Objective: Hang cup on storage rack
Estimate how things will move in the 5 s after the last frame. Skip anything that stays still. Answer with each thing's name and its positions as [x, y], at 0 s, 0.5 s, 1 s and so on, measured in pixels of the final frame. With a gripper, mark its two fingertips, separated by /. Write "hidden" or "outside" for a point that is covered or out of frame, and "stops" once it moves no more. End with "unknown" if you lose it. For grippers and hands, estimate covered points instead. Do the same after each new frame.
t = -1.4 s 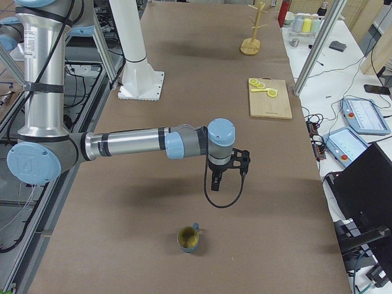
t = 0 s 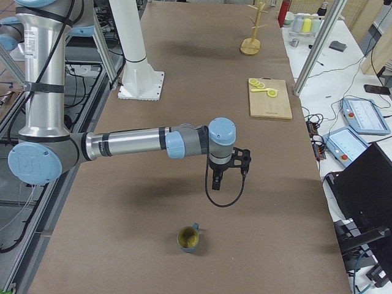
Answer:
blue mug with yellow interior: [189, 239] [189, 239] [189, 239] [189, 239] [189, 239] [189, 239] [195, 233] [215, 214] [235, 196] [248, 170] [238, 117]
robot's right gripper: [220, 166]/[217, 186] [219, 169]/[217, 189] [210, 194]/[207, 218] [195, 221]/[189, 244] [188, 235]/[182, 260] [186, 238]/[179, 262] [186, 239]/[181, 257] [191, 244]/[191, 246] [227, 223]/[227, 224] [254, 169]/[254, 170] [249, 104]/[249, 105]

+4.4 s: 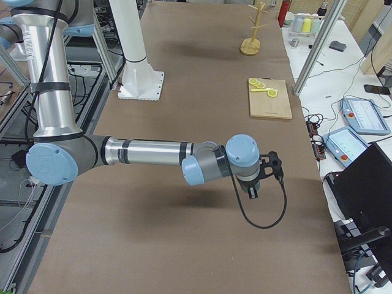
blue mug with yellow interior: [250, 182] [240, 129] [229, 88] [223, 82] [220, 81] stops
robot's left gripper: outside outside outside outside outside outside outside [232, 8]/[226, 10] [234, 26]/[225, 28] [230, 46]/[220, 49] [220, 62]/[211, 66]
robot's right gripper: [251, 186]/[251, 187] [254, 114]/[255, 115] [232, 87]/[232, 88] [223, 79]/[223, 79] [219, 80]/[219, 80] [218, 75]/[220, 78] [222, 64]/[229, 73] [233, 65]/[238, 77] [239, 85]/[242, 98] [241, 98]/[242, 111] [242, 100]/[243, 113]

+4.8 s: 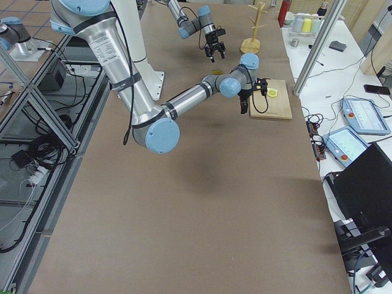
blue mug with yellow interior: [217, 80] [217, 80] [217, 80] [217, 80] [217, 79] [223, 71] [235, 56] [257, 27] [263, 15] [266, 5] [267, 4]
robot's left gripper: [223, 57]/[214, 60] [214, 69]/[205, 72] [213, 73]/[204, 76] [217, 71]/[208, 74] [217, 73]/[212, 75] [216, 72]/[214, 73] [231, 53]/[230, 52] [251, 24]/[251, 23] [255, 9]/[256, 5] outside outside
robot's right gripper: [241, 100]/[243, 113] [242, 99]/[243, 112] [242, 97]/[243, 110] [243, 95]/[244, 108] [242, 94]/[243, 107] [242, 94]/[243, 107] [242, 93]/[243, 106] [242, 92]/[243, 105] [243, 89]/[243, 102] stops

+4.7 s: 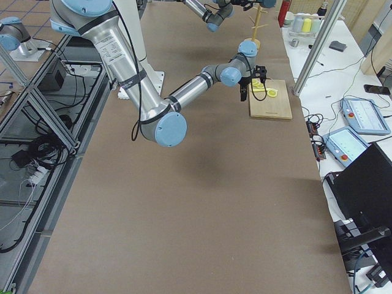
blue mug with yellow interior: [268, 1] [266, 5] [265, 8] [265, 10] [265, 12] [264, 13] [264, 14] [264, 15] stops
robot's left gripper: outside [260, 2]/outside [259, 6]/[259, 3] [259, 10]/[259, 6] [259, 10]/[260, 7] [258, 11]/[259, 7] [257, 12]/[258, 8] [256, 12]/[257, 8] [252, 16]/[255, 3] [248, 12]/outside [245, 7]/outside

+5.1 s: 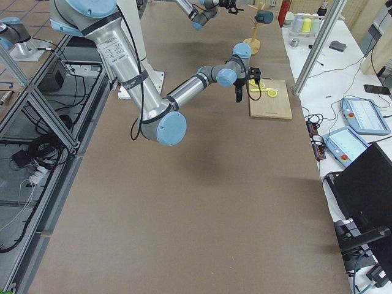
robot's left gripper: [244, 6]/outside outside outside outside outside outside outside outside outside outside outside
robot's right gripper: [237, 89]/[238, 102] [245, 96]/[245, 109] [255, 124]/[256, 139] [255, 165]/[257, 183] [249, 188]/[251, 207] [246, 190]/[248, 210] [244, 188]/[247, 208] [247, 185]/[249, 205] [243, 175]/[244, 195] [234, 176]/[233, 196] [235, 173]/[234, 193]

